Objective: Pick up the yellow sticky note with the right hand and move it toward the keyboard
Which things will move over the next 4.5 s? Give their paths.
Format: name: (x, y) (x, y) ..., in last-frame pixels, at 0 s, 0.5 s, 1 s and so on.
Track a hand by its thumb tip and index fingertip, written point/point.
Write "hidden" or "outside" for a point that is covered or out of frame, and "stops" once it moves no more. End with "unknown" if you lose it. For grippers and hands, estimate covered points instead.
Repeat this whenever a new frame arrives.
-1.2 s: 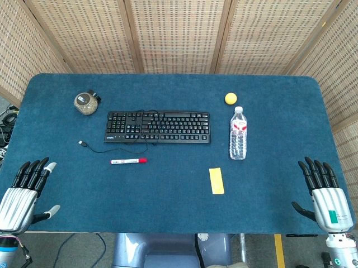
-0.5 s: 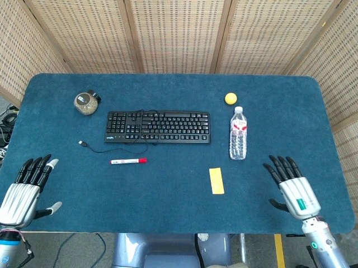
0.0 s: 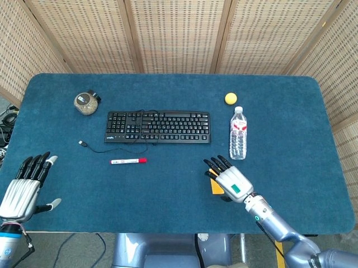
yellow sticky note: (216, 181) (216, 181) (216, 181) (216, 181) (216, 181) (216, 180) (216, 180) (216, 180) (211, 170) (198, 158)
right robot hand: (222, 198)/(205, 173) (218, 197)/(202, 176) (215, 194)/(201, 175) (216, 190)/(202, 169) (218, 189)/(204, 171) (219, 190)/(209, 177) (219, 189)/(211, 179) (217, 187)/(211, 179) (210, 173)/(204, 164) (196, 159)/(191, 150)

